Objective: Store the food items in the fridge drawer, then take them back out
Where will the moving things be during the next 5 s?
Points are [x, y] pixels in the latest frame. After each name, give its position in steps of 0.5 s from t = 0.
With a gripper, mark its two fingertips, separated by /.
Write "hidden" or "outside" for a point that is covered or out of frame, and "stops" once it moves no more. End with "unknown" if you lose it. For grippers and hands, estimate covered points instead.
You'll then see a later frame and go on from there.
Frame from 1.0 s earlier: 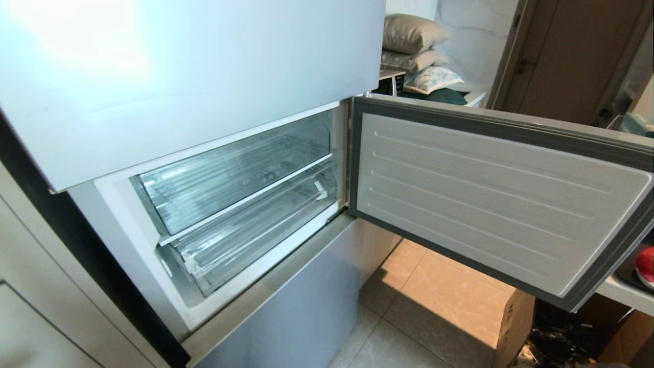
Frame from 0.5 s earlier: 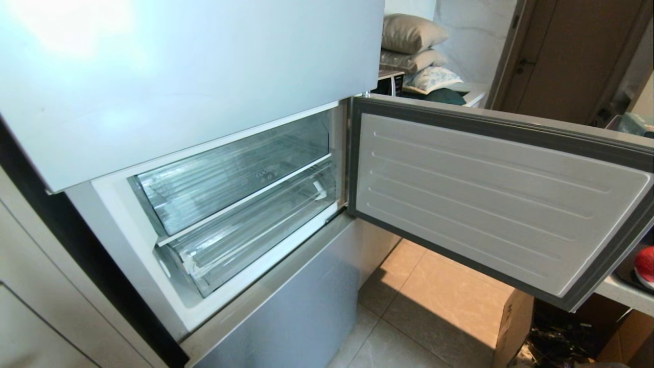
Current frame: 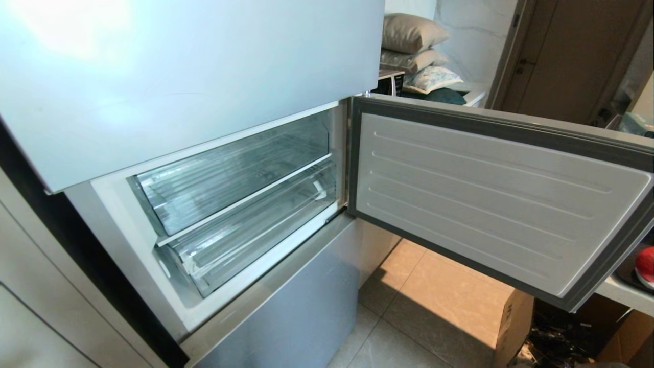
silver fridge compartment door: [484, 190] [484, 190] [484, 190] [484, 190] [484, 190] [488, 202] [484, 219] [471, 234] [442, 242] [413, 250] [349, 240]
black robot gripper: outside outside outside outside outside outside outside [555, 231]/[560, 223] [488, 218]/[494, 210] [421, 205]/[427, 197] [431, 211]/[436, 203]

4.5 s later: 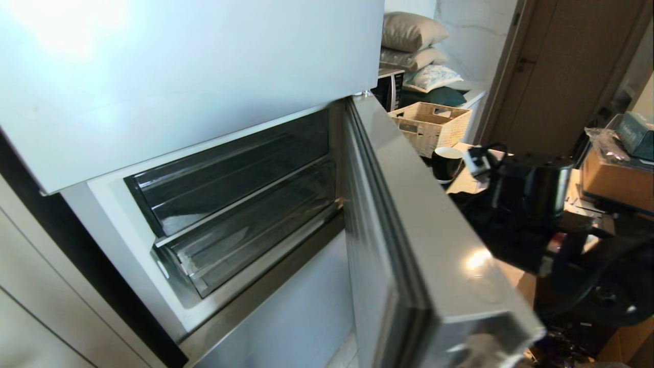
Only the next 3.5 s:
silver fridge compartment door: [411, 250] [345, 239] [279, 228] [235, 221] stops
black robot gripper: [417, 204]/[423, 196] [432, 211]/[437, 204] [447, 218]/[451, 212] [457, 223]/[461, 217] outside outside outside outside

